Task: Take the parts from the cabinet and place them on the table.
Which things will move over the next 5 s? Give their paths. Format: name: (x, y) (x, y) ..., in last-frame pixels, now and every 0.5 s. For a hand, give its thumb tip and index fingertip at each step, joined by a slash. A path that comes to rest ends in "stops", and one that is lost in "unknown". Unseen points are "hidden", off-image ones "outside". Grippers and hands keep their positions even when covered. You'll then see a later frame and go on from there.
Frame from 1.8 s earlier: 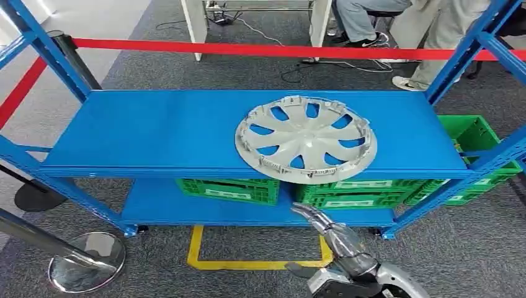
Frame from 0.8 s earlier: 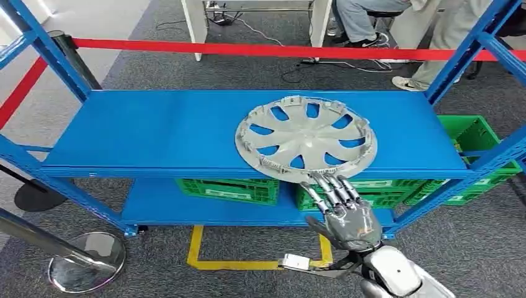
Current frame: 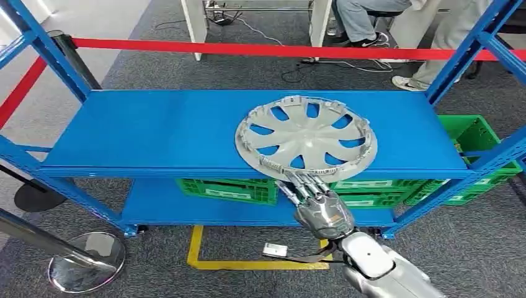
right robot hand: (295, 215)/(276, 182) (292, 206)/(273, 175) (290, 199)/(271, 169) (289, 193)/(268, 166) (290, 189)/(270, 163) (299, 186)/(280, 155) (309, 185)/(294, 153) (311, 183)/(296, 154) (310, 179)/(298, 161) (308, 173)/(298, 162) (303, 167)/(292, 155)

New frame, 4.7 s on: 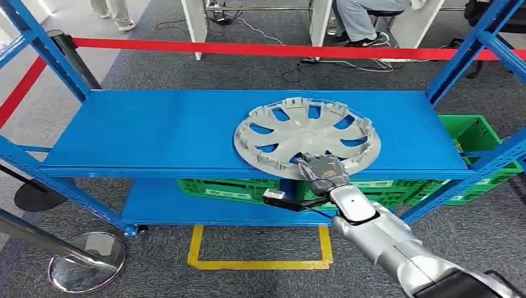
grey plastic hubcap: (307, 140) (289, 133) (272, 126) (257, 121) (256, 122) (256, 123) (257, 124) (259, 125) (262, 127) stops
right robot hand: (307, 170)/(298, 161) (300, 164)/(288, 151) (292, 158)/(279, 142) (286, 153)/(272, 134) (286, 154)/(273, 136) (287, 156)/(273, 137) (288, 155)/(275, 137) (290, 155)/(278, 137) (292, 155)/(281, 137) stops

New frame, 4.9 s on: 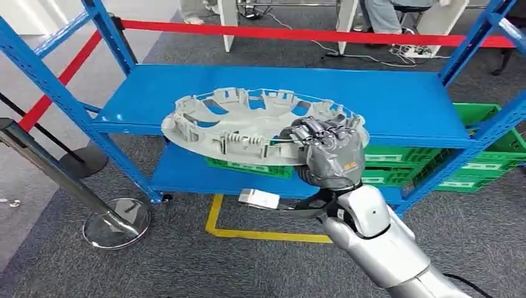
grey plastic hubcap: (265, 128) (263, 130) (273, 129) (273, 127) (278, 126) (277, 126) (277, 127) (276, 127) (276, 127) (278, 129) (281, 132)
right robot hand: (293, 151)/(281, 133) (288, 152)/(275, 133) (293, 151)/(282, 132) (295, 149)/(284, 130) (299, 149)/(288, 130) (298, 149)/(287, 130) (297, 149)/(286, 130) (296, 149)/(284, 130) (296, 149)/(284, 130) (300, 148)/(289, 130) (305, 150)/(294, 131)

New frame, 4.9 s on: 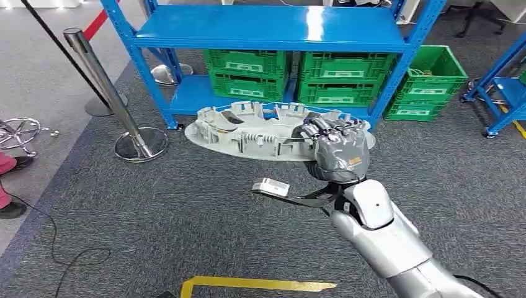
grey plastic hubcap: (280, 132) (283, 131) (287, 130) (291, 129) (296, 130) (299, 126) (311, 120) (324, 112) (333, 109) (339, 108) (349, 112)
right robot hand: (304, 150)/(293, 131) (306, 149)/(296, 131) (310, 148)/(299, 130) (313, 147)/(303, 129) (316, 149)/(306, 131) (318, 147)/(307, 129) (327, 144)/(316, 127) (336, 143)/(324, 125) (347, 143)/(335, 125) (355, 141)/(345, 122) (364, 145)/(354, 126)

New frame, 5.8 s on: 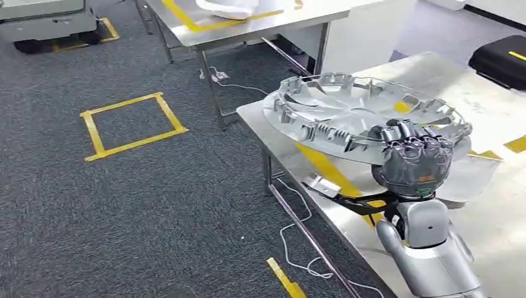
grey plastic hubcap: (367, 119) (372, 121) (375, 131) (385, 133) (382, 134) (362, 150) (361, 149) (358, 149) (350, 149) (343, 148) (335, 148)
right robot hand: (378, 151)/(369, 133) (384, 151)/(374, 132) (387, 161)/(376, 144) (396, 164)/(387, 146) (394, 164)/(385, 146) (385, 169)/(374, 153) (375, 168)/(363, 154) (365, 168)/(353, 154) (355, 168)/(342, 154) (345, 169)/(331, 155) (336, 169)/(321, 155)

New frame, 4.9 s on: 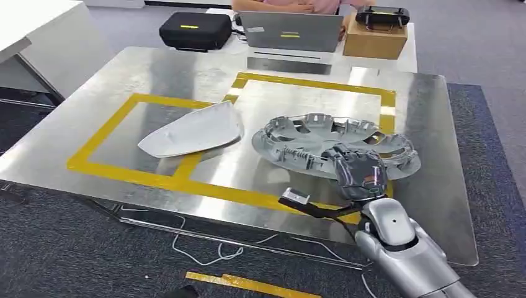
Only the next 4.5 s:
grey plastic hubcap: (336, 148) (333, 149) (334, 151) (335, 152) (335, 152) (331, 152) (324, 153) (317, 161) (311, 168) (311, 168)
right robot hand: (337, 169)/(322, 155) (333, 169)/(319, 156) (338, 174)/(324, 160) (342, 176)/(329, 160) (338, 178)/(330, 155) (318, 182)/(333, 139) (298, 174)/(332, 128) (302, 170)/(338, 117) (305, 167)/(343, 109) (304, 169)/(342, 112)

